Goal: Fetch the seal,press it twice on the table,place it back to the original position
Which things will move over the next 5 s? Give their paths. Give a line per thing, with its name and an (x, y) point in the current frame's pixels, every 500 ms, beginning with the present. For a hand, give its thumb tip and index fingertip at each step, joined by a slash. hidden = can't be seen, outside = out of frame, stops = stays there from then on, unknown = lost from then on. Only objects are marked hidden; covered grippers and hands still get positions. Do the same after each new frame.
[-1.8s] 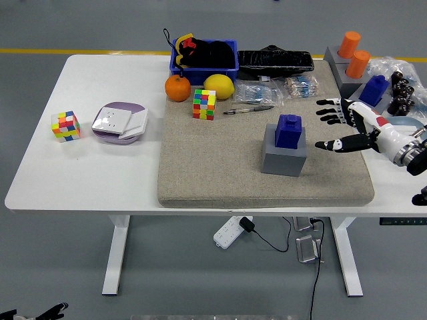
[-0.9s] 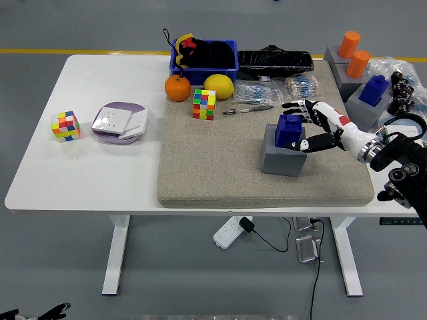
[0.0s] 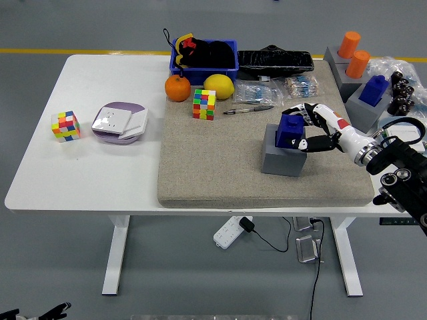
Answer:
blue square seal: (290, 132) (291, 116) (323, 104) (343, 125) (339, 147) (335, 159) (333, 157) (328, 127) (308, 121) (290, 123) (288, 129)
right robot hand: (286, 142)/(282, 113) (289, 125)/(286, 96) (321, 115)/(318, 84) (340, 135)/(339, 106) (335, 155)/(335, 128) (331, 166)/(332, 141) (330, 165)/(332, 140) (324, 137)/(326, 109) (305, 131)/(305, 103) (287, 133)/(284, 105) (286, 138)/(282, 111)

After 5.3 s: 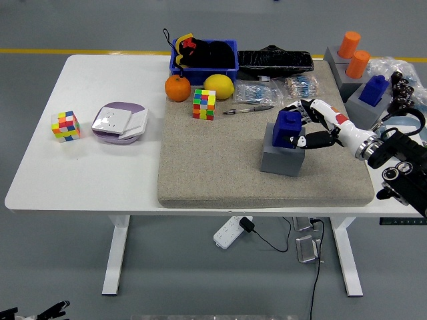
right robot hand: (284, 139)/(280, 111) (284, 139)/(280, 111) (289, 135)/(284, 108) (288, 139)/(284, 111) (284, 140)/(280, 113) (284, 142)/(280, 114) (284, 141)/(280, 113) (283, 142)/(279, 114) (283, 144)/(279, 112) (282, 147)/(280, 107) (294, 146)/(298, 103)

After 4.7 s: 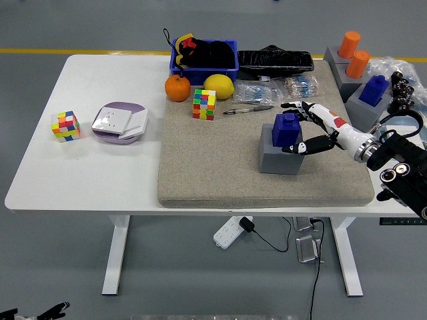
right robot hand: (282, 149)/(281, 105) (302, 144)/(309, 101) (339, 139)/(352, 103) (375, 134)/(395, 98) (400, 115)/(425, 81) (406, 118)/(426, 86) (411, 121)/(426, 91) (409, 122)/(425, 95) (409, 123)/(423, 97) (406, 123)/(420, 97) (401, 121)/(414, 95)

